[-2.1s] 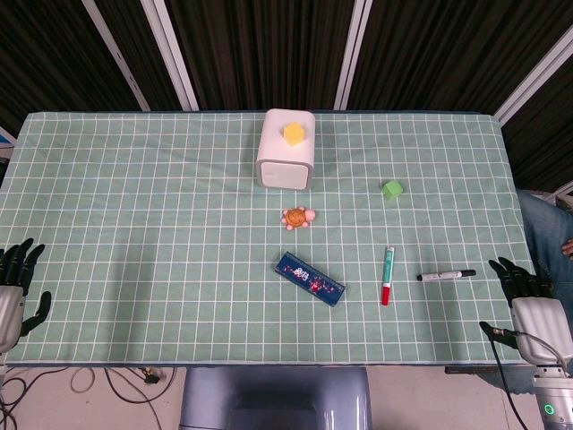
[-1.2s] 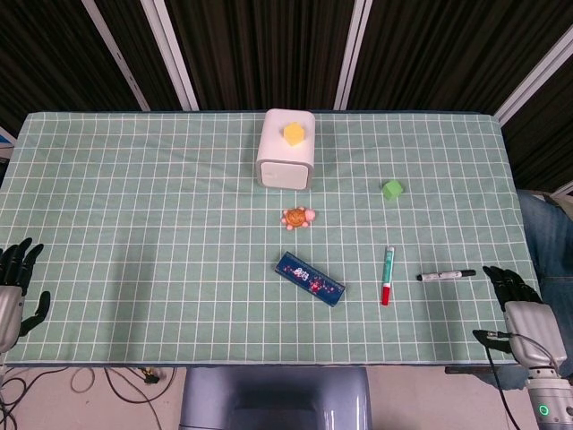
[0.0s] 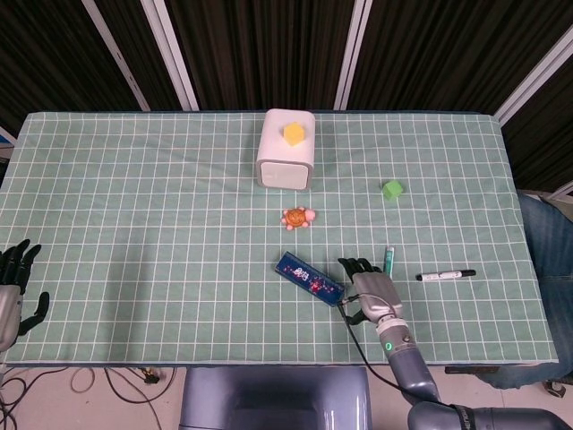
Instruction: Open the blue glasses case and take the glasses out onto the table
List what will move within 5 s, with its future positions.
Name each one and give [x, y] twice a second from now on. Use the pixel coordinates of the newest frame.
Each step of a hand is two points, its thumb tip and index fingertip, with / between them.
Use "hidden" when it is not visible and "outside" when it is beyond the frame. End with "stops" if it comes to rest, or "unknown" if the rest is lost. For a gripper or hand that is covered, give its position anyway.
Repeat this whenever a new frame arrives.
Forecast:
right robot hand: [347, 318]/[340, 261] [325, 313]/[324, 255] [324, 305]/[326, 248] [332, 302]/[334, 245] [341, 296]/[343, 239] [342, 294]/[344, 238] [340, 288]/[342, 233] [332, 294]/[329, 237] [316, 301]/[305, 245] [299, 299]/[288, 250] [292, 297]/[281, 254]

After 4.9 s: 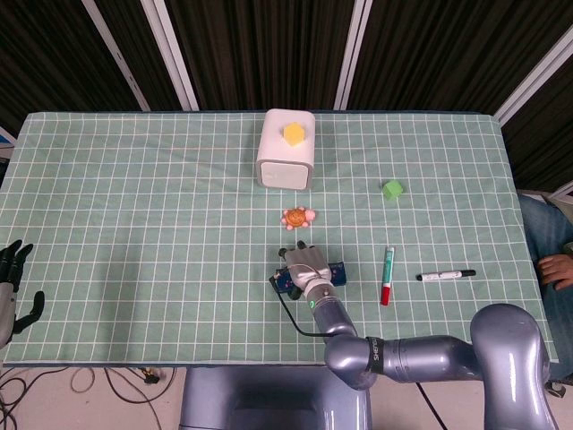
right robot hand: [293, 297]/[282, 253] [287, 298]/[276, 257] [283, 299]/[271, 258] [284, 299]/[272, 258] [282, 299]/[271, 260] [282, 298]/[271, 261] [279, 292]/[269, 262] [282, 294]/[271, 259] [282, 287]/[273, 253] [280, 274]/[278, 241] [295, 273]/[284, 223]

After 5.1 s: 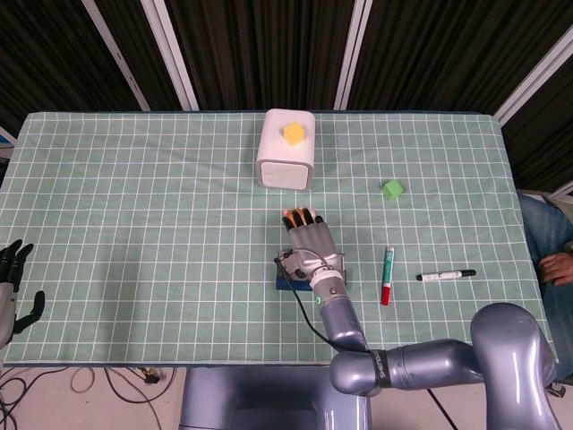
blue glasses case: [311, 270] [311, 262] [311, 262] [311, 262] [310, 262] [308, 259] [307, 257] [303, 255] [298, 253] [292, 253] [287, 253]
thin-framed glasses: [311, 277] [311, 277] [311, 277] [311, 277] [312, 275] [312, 272] [312, 270] [311, 266] [309, 262] [305, 258] [302, 255]
pink and orange toy turtle: [297, 218] [297, 218] [297, 218] [297, 218] [297, 218] [297, 218] [296, 217] [291, 213] [284, 210] [269, 210] [256, 210]
right robot hand: [298, 273]/[286, 219] [332, 291]/[321, 233] [331, 296]/[322, 238] [334, 297]/[328, 241] [340, 290]/[338, 235] [343, 281]/[341, 227] [343, 273]/[345, 220] [341, 266]/[346, 212] [337, 259]/[344, 207] [332, 250]/[339, 197] [326, 241]/[335, 191]

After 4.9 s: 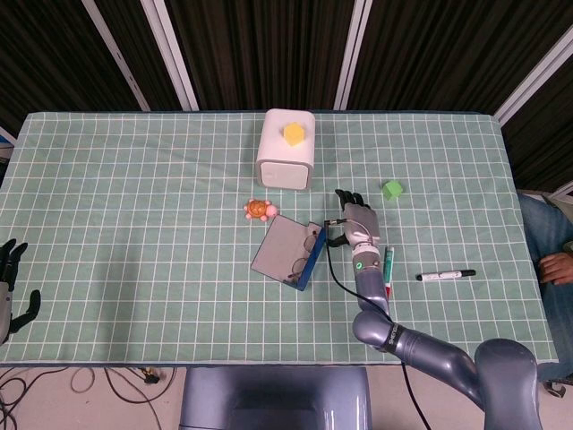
blue glasses case: [288, 253] [280, 255] [276, 258] stops
thin-framed glasses: [304, 255] [296, 255] [291, 254] stops
pink and orange toy turtle: [259, 210] [247, 210] stops
right robot hand: [329, 242]/[338, 192] [316, 238]/[324, 189] [303, 232]/[314, 183] [311, 224]/[319, 172] [326, 240]/[323, 190] [339, 269]/[325, 228] [322, 290]/[309, 256] [307, 302]/[292, 270] [306, 303]/[292, 273] [311, 302]/[298, 274] [317, 300]/[306, 273]

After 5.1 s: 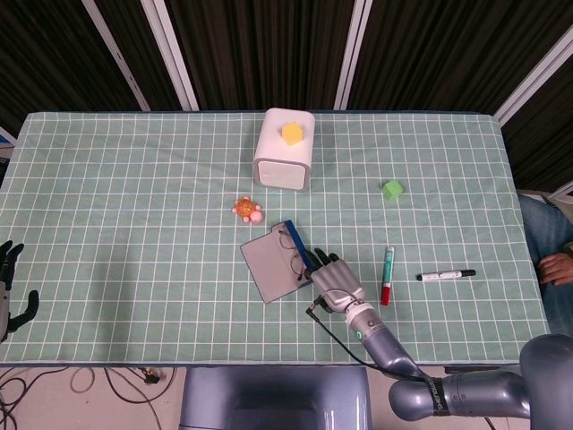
blue glasses case: [278, 262] [283, 263] [286, 264] [290, 264] [297, 264] [304, 262] stops
thin-framed glasses: [292, 254] [294, 253] [295, 252] [297, 250] [300, 249] stops
right robot hand: [319, 299]/[307, 272] [325, 295]/[313, 268] [328, 289]/[316, 263] [331, 283]/[319, 257] [336, 276]/[324, 251] [340, 269]/[329, 243] [339, 267]/[328, 242] [338, 269]/[326, 238] [340, 260]/[331, 224] [331, 245]/[324, 211] [316, 242]/[309, 212]

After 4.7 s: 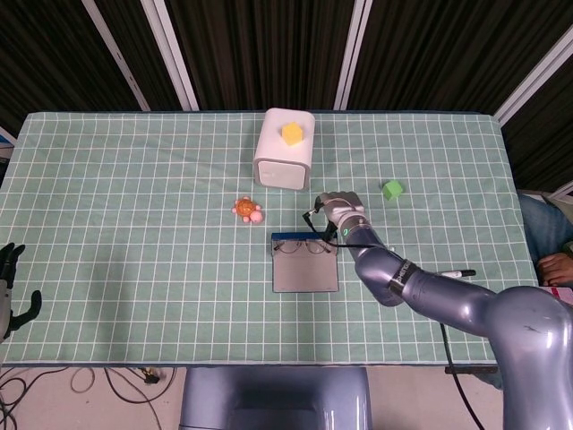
right robot hand: [325, 238]/[317, 206] [311, 244]/[304, 216] [305, 243]/[299, 218] stops

